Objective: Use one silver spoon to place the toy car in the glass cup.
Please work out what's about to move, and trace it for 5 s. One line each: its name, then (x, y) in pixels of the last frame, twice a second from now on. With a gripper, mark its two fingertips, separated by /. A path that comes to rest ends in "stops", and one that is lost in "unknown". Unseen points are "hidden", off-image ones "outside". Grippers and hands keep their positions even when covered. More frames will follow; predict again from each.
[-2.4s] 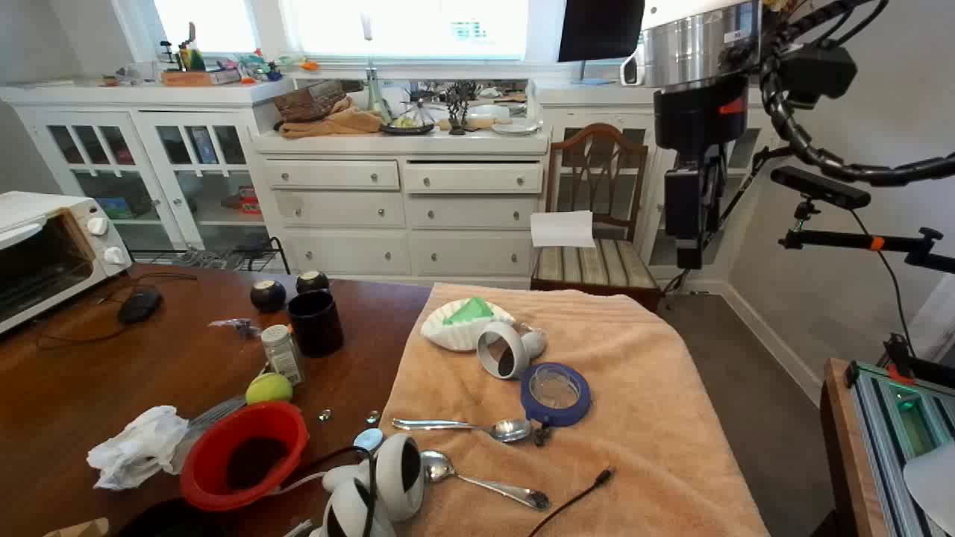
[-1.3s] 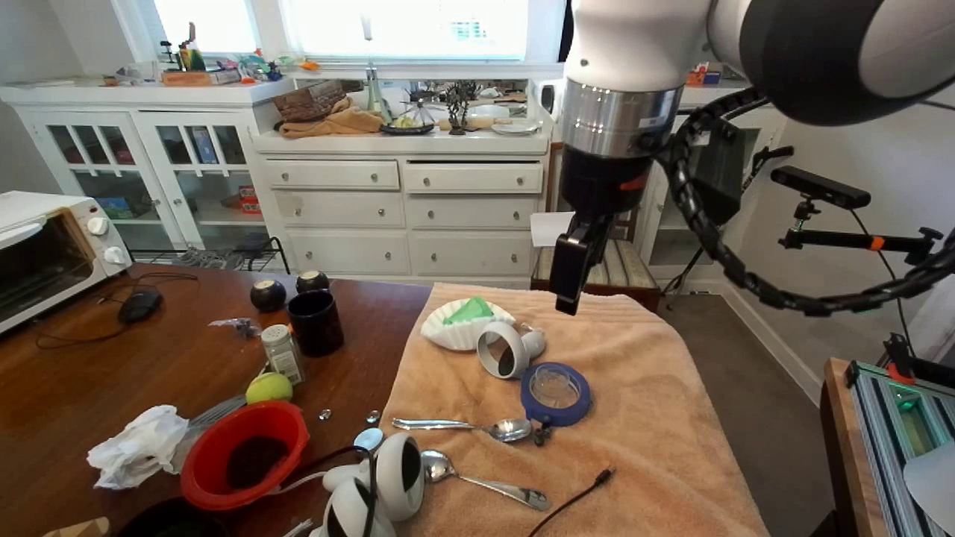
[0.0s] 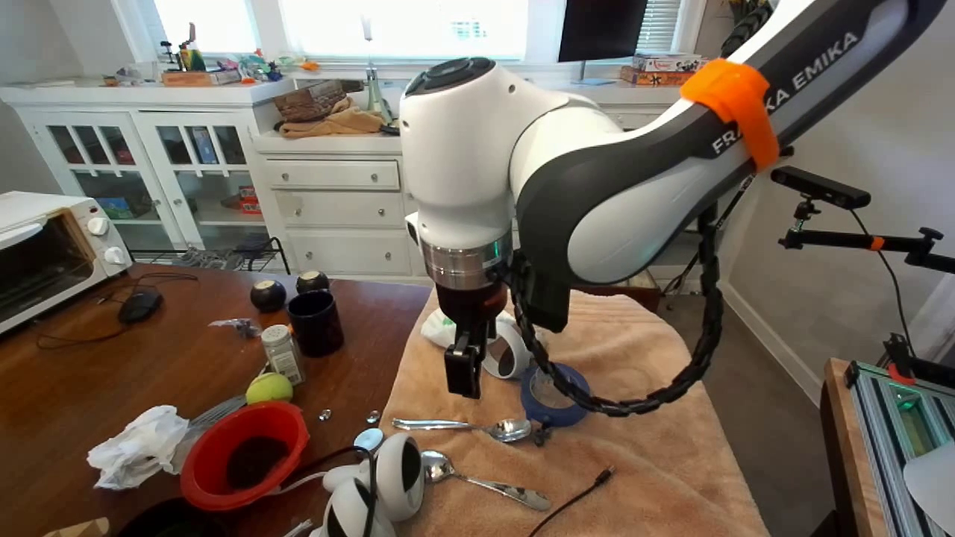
silver spoon: (475, 428) (475, 428) (475, 428) (475, 428) (475, 428) (475, 428) (475, 429) (473, 432) (471, 426) (467, 401) (468, 401)
gripper: (487, 336)/(473, 390) (479, 349)/(469, 405) (464, 383)/(467, 436) (460, 401)/(467, 447) (456, 412)/(465, 458) (468, 419)/(473, 455) (469, 422)/(470, 454) (468, 434)/(467, 439) (466, 431)/(465, 434) (464, 407)/(464, 409) (465, 404)/(465, 407)

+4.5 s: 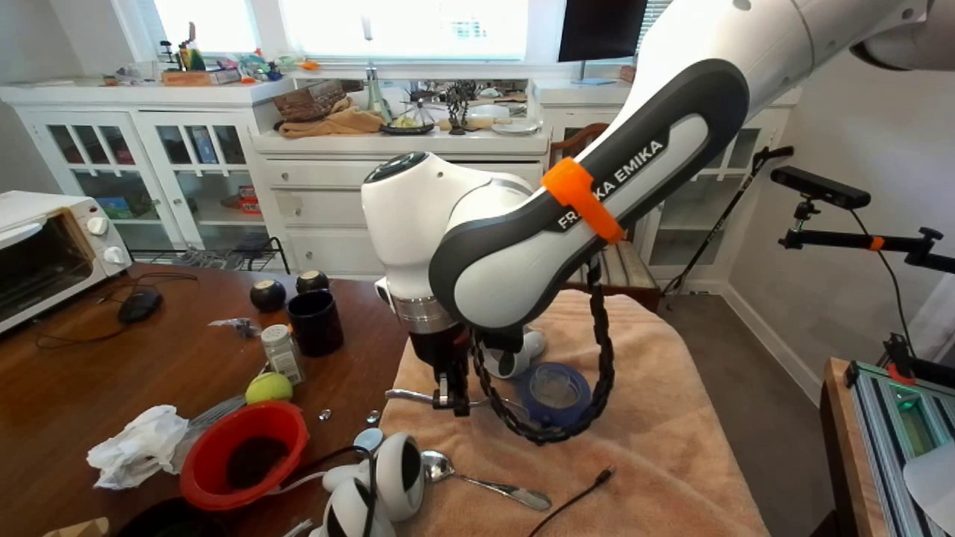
silver spoon: (467, 401) (468, 401) (473, 406) (480, 413) (490, 436) (487, 440) (521, 457) (546, 472) (539, 474) (533, 477) (547, 488)
small dark toy car: (540, 436) (540, 436) (540, 436) (540, 436) (542, 435) (537, 432) (560, 452) (577, 467) (577, 467) (577, 467) (590, 472)
gripper: (464, 408)/(463, 411) (465, 403)/(465, 406) (467, 410)/(468, 412) (479, 420)/(480, 421) (493, 441)/(495, 442) (488, 443)/(491, 444) (522, 461)/(525, 461) (559, 472)/(562, 472) (559, 472)/(561, 472) (545, 477)/(548, 477) (528, 490)/(531, 490)

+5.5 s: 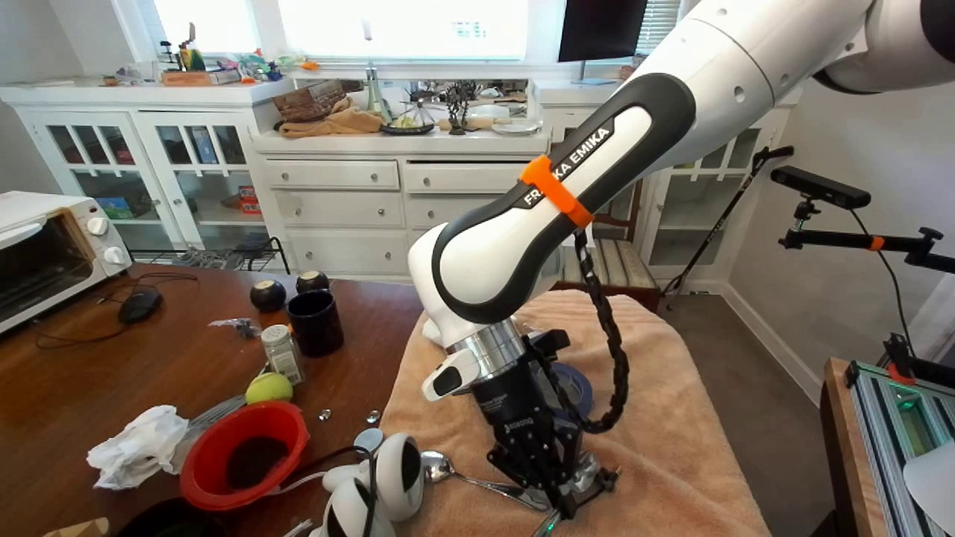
silver spoon: (566, 501) (569, 502) (561, 497) (557, 499) (579, 504) (615, 510) (655, 492) (647, 471) (638, 447) (628, 422) (619, 397)
small dark toy car: (604, 479) (607, 479) (598, 474) (596, 472) (609, 473) (630, 476) (668, 446) (662, 422) (650, 399) (638, 375) (627, 352)
black USB cable: (577, 501) (579, 501) (576, 501) (576, 501) (585, 504) (599, 508) stops
gripper: (568, 510)/(571, 510) (572, 511)/(576, 511) (565, 507)/(568, 507) (554, 505)/(558, 504) (570, 519)/(573, 518) (617, 523)/(620, 522) (661, 500)/(664, 498) (659, 476)/(661, 474) (637, 431)/(640, 428) (630, 396)/(632, 393) (631, 393)/(633, 390)

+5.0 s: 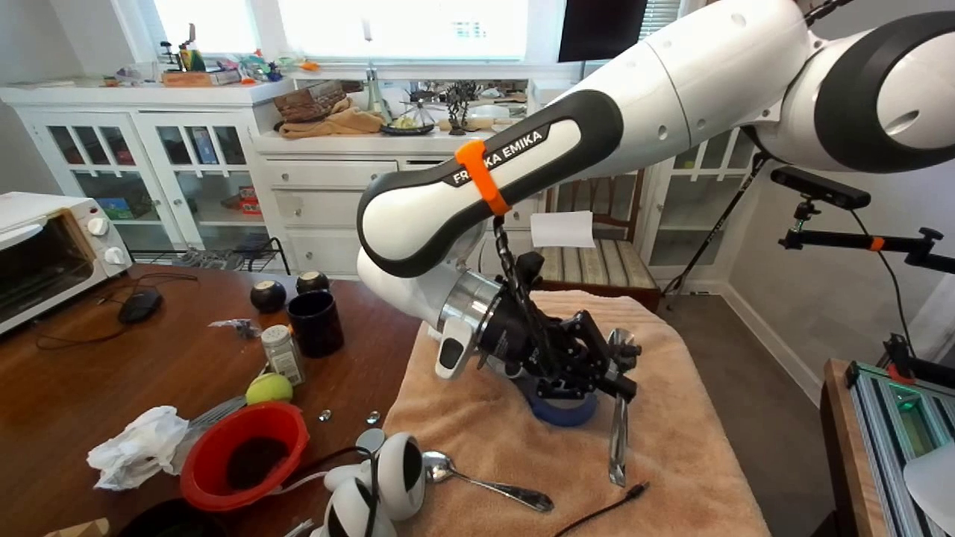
silver spoon: (619, 397) (613, 403) (607, 409) (603, 412) (598, 414) (586, 418) (581, 415) (577, 409) (574, 404) stops
small dark toy car: (627, 352) (609, 359) (592, 366) (586, 371) (583, 374) hidden hidden hidden hidden hidden hidden
gripper: (631, 393)/(633, 390) (622, 403)/(623, 400) (610, 401)/(612, 398) (610, 402)/(611, 400) (602, 409)/(603, 406) (592, 413)/(593, 410) (588, 411)/(589, 408) (585, 406)/(586, 403) (581, 404)/(583, 400) stops

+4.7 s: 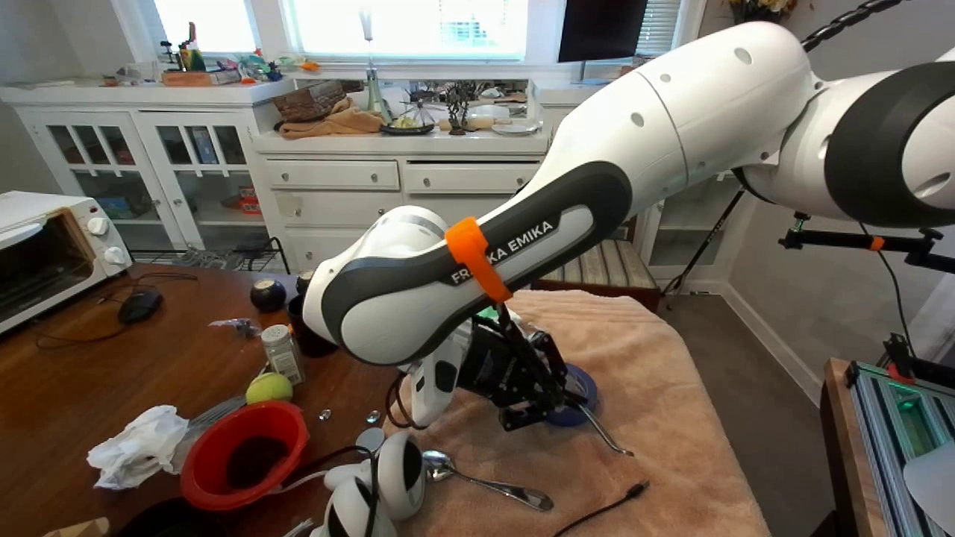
silver spoon: (573, 401) (571, 396) (575, 394) (575, 390) (575, 388) (572, 389) (570, 395) (570, 389) (567, 370) (549, 326) (550, 296)
gripper: (581, 402)/(582, 399) (583, 398)/(584, 395) (587, 398)/(589, 395) (588, 392)/(589, 389) (588, 391)/(589, 388) (586, 393)/(588, 390) (582, 400)/(583, 397) (579, 392)/(581, 389) (570, 366)/(572, 363) (552, 320)/(554, 319) (557, 294)/(559, 293)

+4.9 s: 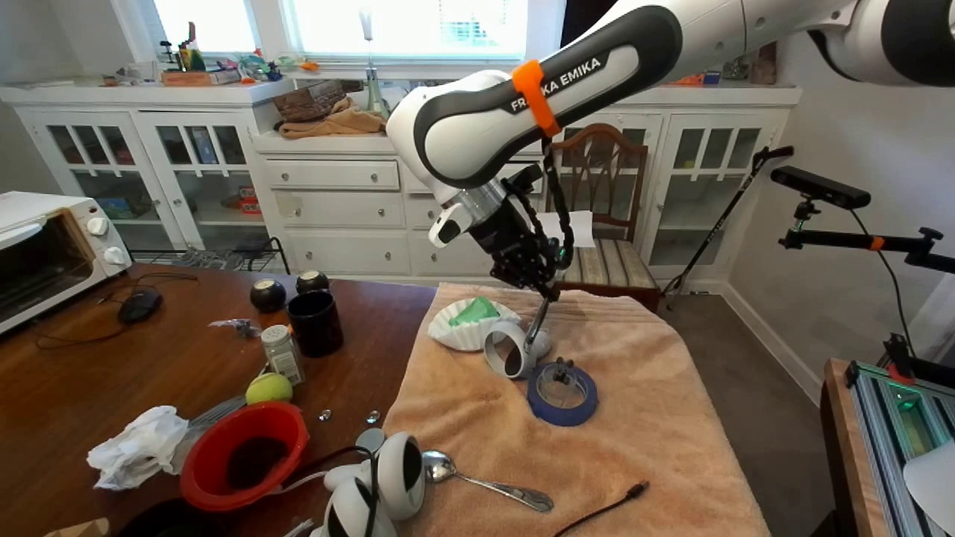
silver spoon: (546, 297) (574, 292) (601, 286) (605, 297) (608, 308) (611, 318) (604, 321) (597, 317) (602, 315) (608, 314) (616, 309)
gripper: (554, 297)/(556, 296) (581, 280)/(583, 280) (608, 286)/(609, 287) (638, 292)/(639, 293) (636, 301)/(637, 302) (615, 320)/(616, 321) (604, 330)/(605, 331) (599, 324)/(600, 325) (596, 317)/(597, 318) (607, 319)/(608, 320) (619, 315)/(620, 316)

